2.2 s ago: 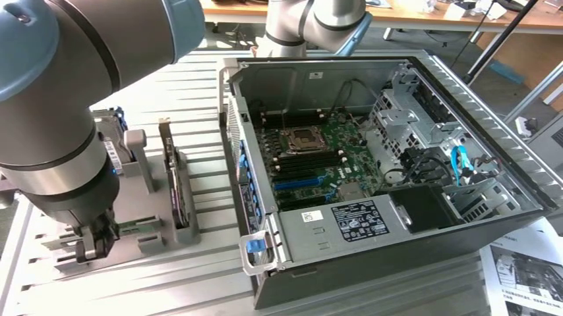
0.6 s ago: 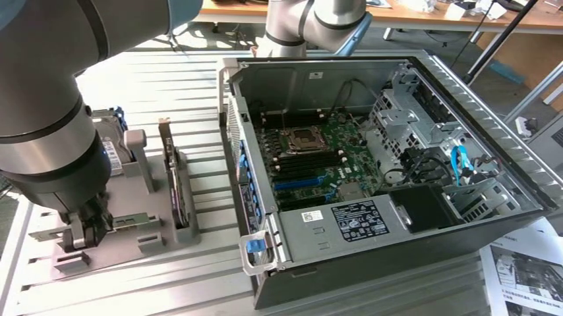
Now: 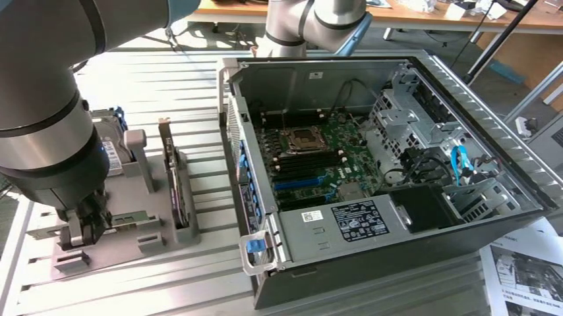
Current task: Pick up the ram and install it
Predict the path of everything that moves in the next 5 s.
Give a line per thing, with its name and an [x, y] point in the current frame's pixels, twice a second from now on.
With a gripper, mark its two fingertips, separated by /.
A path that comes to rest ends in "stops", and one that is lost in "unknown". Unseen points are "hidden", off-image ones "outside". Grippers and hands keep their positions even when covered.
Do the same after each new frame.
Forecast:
green RAM stick: [87, 226] [85, 223] [83, 221] [81, 218] [79, 215] [74, 211] [69, 206] [64, 200] [56, 193] [47, 185] [39, 176]
gripper: [100, 220]/[100, 223] [98, 218]/[98, 221] [97, 216]/[97, 219] [95, 214]/[95, 217] [93, 211]/[93, 214] [90, 207]/[90, 210] [86, 201]/[85, 204] [81, 195]/[81, 199] [75, 188]/[75, 191] [69, 179]/[69, 182] [63, 171]/[63, 175]

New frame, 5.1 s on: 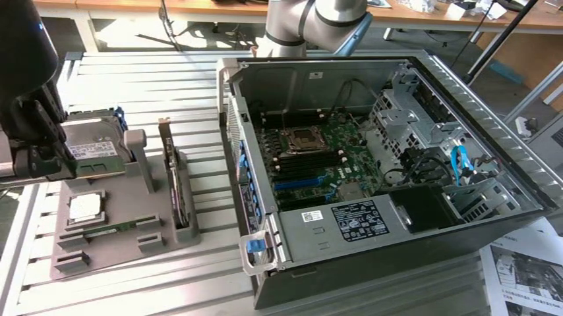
green RAM stick: [37, 175] [35, 172] [33, 170] [31, 167] [31, 165] [38, 164] [44, 164] [51, 163] [60, 162] [71, 161] [90, 159]
gripper: [62, 170]/[62, 173] [57, 163]/[57, 167] [55, 160]/[55, 164] [55, 160]/[55, 164] [57, 160]/[57, 163] [67, 159]/[66, 162] [73, 158]/[72, 162] [78, 158]/[77, 161] [84, 157]/[84, 161] [93, 156]/[93, 160] [109, 155]/[109, 158]

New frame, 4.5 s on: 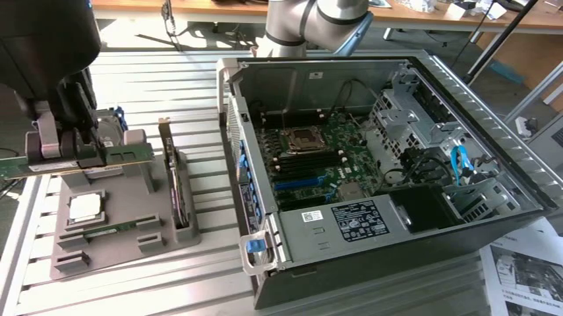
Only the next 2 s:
green RAM stick: [71, 161] [90, 159] [105, 158] [120, 156] [135, 155]
gripper: [93, 156]/[93, 160] [109, 155]/[109, 158] [123, 153]/[123, 157] [136, 152]/[136, 155] [152, 150]/[152, 154]

